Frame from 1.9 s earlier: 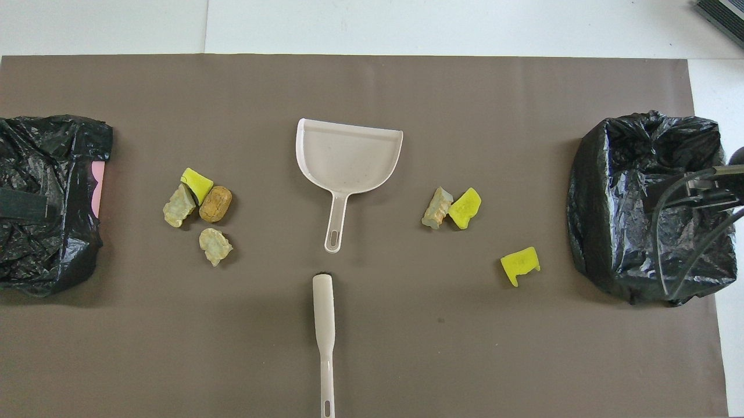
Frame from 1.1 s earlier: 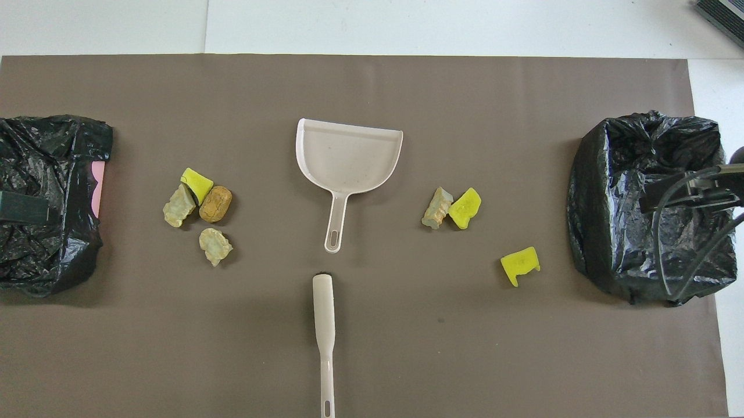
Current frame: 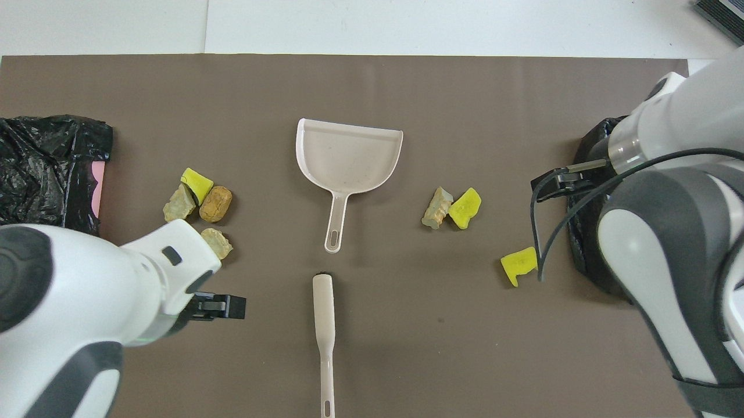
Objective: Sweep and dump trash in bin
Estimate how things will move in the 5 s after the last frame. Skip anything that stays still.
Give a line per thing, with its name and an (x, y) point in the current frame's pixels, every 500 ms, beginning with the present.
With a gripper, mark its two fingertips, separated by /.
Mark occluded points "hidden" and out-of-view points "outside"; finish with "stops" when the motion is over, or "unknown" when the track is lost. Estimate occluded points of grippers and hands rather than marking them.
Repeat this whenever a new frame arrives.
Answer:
beige dustpan: (348, 166) (348, 166) (348, 166) (348, 166) (348, 166) (350, 161) (356, 153) (361, 161) (364, 186) (367, 210) (367, 226)
beige hand brush: (325, 343) (325, 343) (325, 343) (325, 343) (325, 343) (309, 344) (241, 328) (183, 293) (184, 268) (184, 244) (207, 232)
yellow sponge wedge: (196, 183) (196, 183) (196, 183) (196, 183) (196, 183) (196, 183) (196, 183) (199, 182) (206, 180) (213, 177) (237, 177)
pale bread chunk: (179, 206) (179, 206) (179, 206) (179, 206) (179, 206) (179, 206) (179, 206) (183, 205) (192, 203) (202, 201) (230, 202)
brown bread nugget: (215, 203) (215, 203) (215, 203) (215, 203) (215, 203) (215, 203) (215, 203) (217, 203) (223, 203) (229, 202) (254, 202)
robot's left gripper: (226, 305)/(164, 304) (309, 345)/(258, 341) (339, 370)/(294, 366) (338, 371)/(304, 368) (329, 373)/(316, 372) (314, 371)/(301, 370) (249, 373)/(235, 374) (159, 311)/(144, 314) (124, 270)/(109, 272) (158, 255)/(145, 256) (209, 257)/(196, 258)
robot's right gripper: (595, 187)/(541, 195) (495, 183)/(448, 187) (429, 192)/(384, 190) (381, 196)/(338, 188) (350, 211)/(313, 204) (344, 215)/(330, 213) (362, 192)/(348, 189) (381, 209)/(366, 213) (399, 216)/(389, 228) (424, 219)/(421, 234) (417, 215)/(417, 229)

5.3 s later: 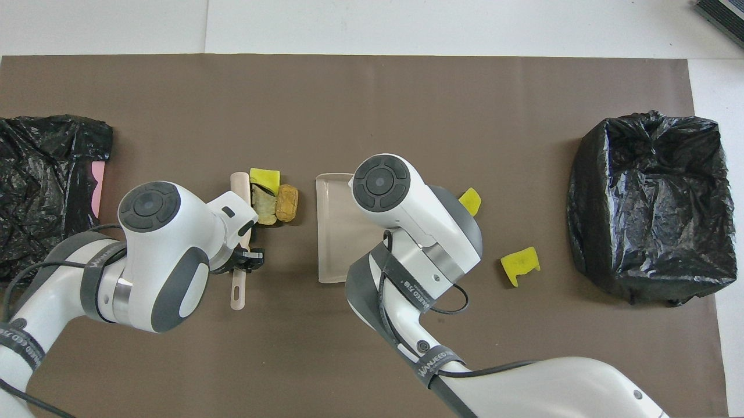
beige dustpan: (364, 226) (357, 229) (357, 229) (357, 229) (357, 229) (356, 229) (355, 230) (382, 223) (414, 214) (441, 208) (527, 196)
beige hand brush: (239, 238) (290, 255) (271, 267) (202, 289) (215, 301) (272, 280) (305, 269) (286, 276) (260, 286) (274, 299) (330, 322)
yellow sponge wedge: (265, 180) (337, 192) (342, 193) (342, 193) (342, 193) (341, 192) (342, 193) (368, 185) (400, 175) (426, 170) (509, 156)
pale bread chunk: (263, 206) (319, 215) (332, 216) (328, 215) (328, 215) (332, 215) (340, 216) (370, 209) (404, 200) (430, 194) (514, 180)
brown bread nugget: (286, 202) (357, 225) (372, 236) (372, 236) (372, 236) (371, 237) (370, 238) (400, 229) (436, 217) (463, 213) (551, 199)
pale ridged pastry piece: hidden hidden hidden (230, 254) (243, 250) (293, 239) (331, 236) (359, 230) (388, 223) (414, 217) (501, 205)
robot's left gripper: (241, 263)/(229, 264) (300, 285)/(288, 284) (286, 287)/(272, 289) (209, 321)/(196, 326) (221, 324)/(209, 329) (285, 304)/(273, 307) (313, 294)/(301, 295) (291, 280)/(278, 281) (263, 311)/(249, 313) (326, 347)/(313, 348) (352, 350)/(339, 351)
robot's right gripper: (413, 215)/(413, 229) (407, 216)/(408, 230) (407, 216)/(408, 231) (407, 216)/(408, 231) (407, 218)/(408, 232) (406, 218)/(407, 232) (406, 218)/(407, 232) (417, 212)/(417, 226) (468, 195)/(470, 210) (547, 177)/(551, 192) (631, 164)/(636, 180)

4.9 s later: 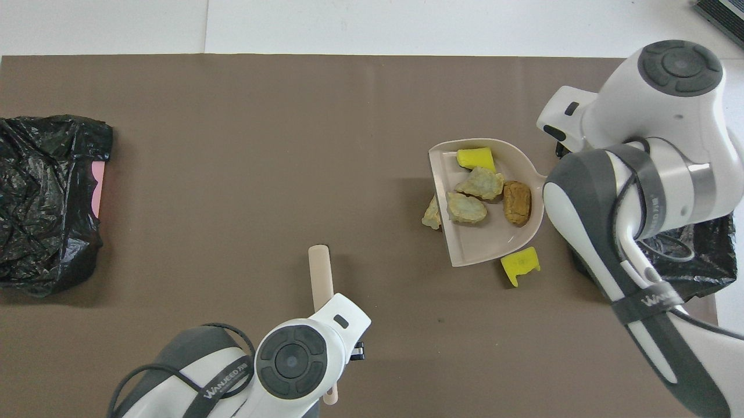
beige dustpan: (492, 199) (645, 187) (702, 191) (712, 194) (718, 196) (728, 194) (739, 199) (740, 198) (739, 192) (710, 198) (650, 194)
beige hand brush: (324, 320) (347, 326) (350, 326) stops
yellow sponge wedge: (475, 159) (621, 145) (682, 149) (685, 154) (679, 160) (689, 163) (693, 177) (670, 195) (672, 194) hidden hidden
pale bread chunk: (480, 183) (627, 171) (686, 174) (687, 180) (661, 182) (632, 177) (632, 178) (632, 178) (632, 178) hidden hidden
brown bread nugget: (517, 202) (666, 191) (733, 192) (724, 197) (691, 207) (657, 213) (657, 215) (656, 214) (656, 214) hidden hidden
pale ridged pastry piece: (467, 208) (614, 197) (672, 205) (669, 210) (643, 223) (625, 232) stops
robot's left gripper: (348, 349)/(336, 350) (352, 352)/(340, 353) (358, 349)/(339, 350) (351, 322)/(306, 329) (271, 262)/(223, 274) (190, 254)/(138, 263) (121, 231)/(66, 236) (69, 205)/(2, 209) (35, 204)/outside stops
robot's right gripper: (608, 166)/(613, 182) (714, 159)/(719, 175) outside outside outside outside outside outside outside outside (734, 183)/(733, 201)

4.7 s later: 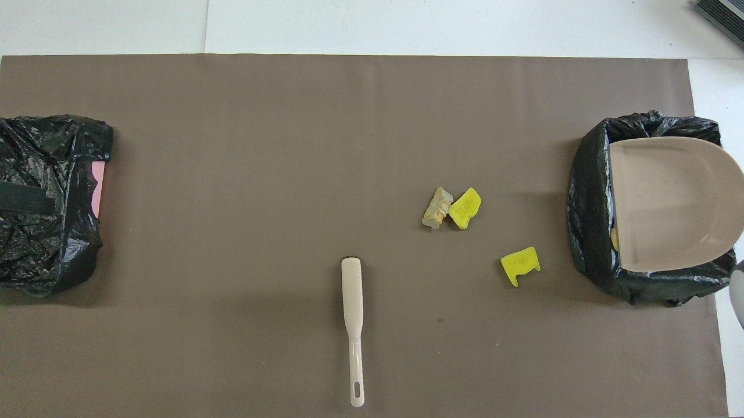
beige dustpan: (685, 204) (616, 184) (553, 169) (505, 172) (425, 179) (389, 177) (373, 172) stops
robot's left gripper: (39, 204)/outside (39, 204)/outside (40, 205)/outside (41, 206)/outside (43, 208)/outside (41, 208)/outside (37, 208)/outside (36, 208)/outside (45, 213)/outside (101, 177)/(35, 180) (203, 159)/(145, 163)
robot's right gripper: outside (685, 179)/(682, 196) (607, 195)/(599, 208) (528, 221)/(515, 230) (451, 236)/(436, 240) (400, 228)/(384, 229) (376, 215)/(362, 215) (381, 213)/(351, 210) (388, 232)/(342, 227) (384, 307)/(336, 305) (378, 345)/(334, 343)

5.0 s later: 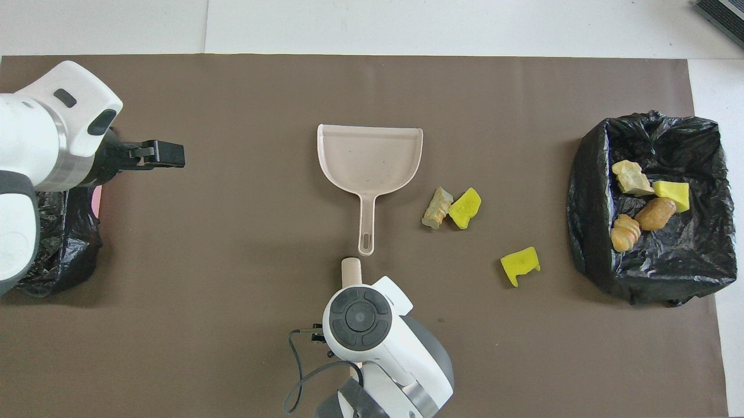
beige dustpan: (370, 171) (370, 171) (370, 171) (370, 171) (370, 171) (367, 169) (355, 160) (337, 159) (322, 185) (319, 204) (319, 211)
beige hand brush: (353, 329) (353, 329) (364, 335) (396, 341) hidden hidden (528, 296) (486, 276) (456, 262) (465, 253) (461, 252)
striped croissant piece: (437, 208) (437, 208) (437, 208) (437, 208) (437, 208) (437, 208) (437, 208) (434, 204) (407, 203) (398, 203) (398, 203)
yellow sponge piece: (465, 208) (465, 208) (465, 208) (465, 208) (465, 208) (465, 208) (465, 208) (458, 203) (431, 195) (423, 193) (421, 193)
notched yellow-green sponge piece: (520, 265) (520, 265) (520, 265) (520, 265) hidden (518, 264) (506, 259) (465, 244) (429, 234) (422, 232) (422, 232)
robot's left gripper: (211, 160)/(154, 163) (306, 171)/(255, 174) (357, 189)/(310, 189) (365, 194)/(320, 193) (383, 214)/(340, 211) (370, 217)/(349, 216) (348, 209)/(334, 207) (306, 206)/(294, 199) (270, 215)/(260, 204) (251, 236)/(246, 222) (259, 236)/(254, 222)
robot's right gripper: (378, 345)/(334, 343) (366, 354)/(346, 353) (376, 363)/(364, 362) (440, 350)/(426, 348) (515, 321)/(502, 317) (549, 335)/(536, 330) (535, 330)/(523, 327) (496, 300)/(484, 299) (454, 282)/(442, 282) (479, 268)/(466, 269) (478, 268)/(466, 269)

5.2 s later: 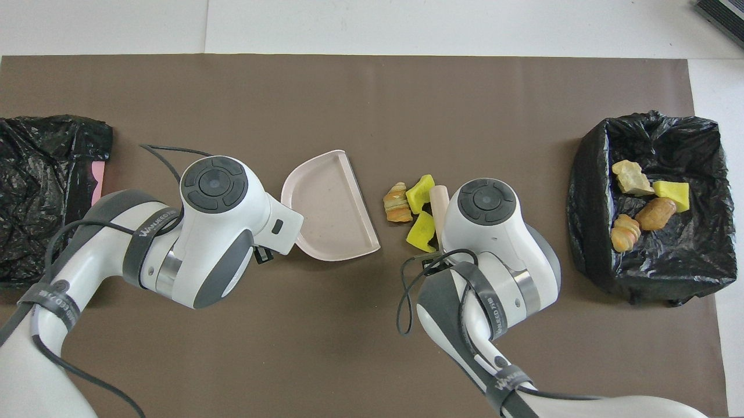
beige dustpan: (320, 211) (318, 215) (314, 219) (306, 217) (217, 185) (113, 154) (11, 191) (3, 237) hidden hidden hidden
beige hand brush: (450, 254) (379, 261) (386, 255) (410, 268) (373, 306) (344, 334) stops
striped croissant piece: (398, 203) (315, 223) (306, 231) (297, 229) (212, 203) (115, 179) hidden hidden hidden hidden (3, 235)
yellow sponge piece: (420, 193) (341, 203) (324, 200) (314, 196) (224, 164) (119, 133) (2, 175) hidden hidden hidden (17, 206)
notched yellow-green sponge piece: (422, 232) (342, 244) (339, 241) (330, 236) (253, 204) (162, 170) (23, 194) hidden hidden hidden (21, 258)
robot's left gripper: (258, 236)/(253, 222) (257, 238)/(252, 224) (255, 243)/(250, 230) (239, 240)/(233, 227) (151, 240)/(141, 226) (29, 218)/(13, 206) outside outside outside outside outside
robot's right gripper: (462, 273)/(451, 275) (388, 285)/(376, 287) (398, 276)/(385, 278) (421, 298)/(407, 301) (383, 342)/(370, 343) (352, 357)/(340, 358) (357, 358)/(332, 358) (382, 340)/(333, 341) (451, 289)/(395, 293) (564, 225)/(503, 232) (668, 194)/(607, 208)

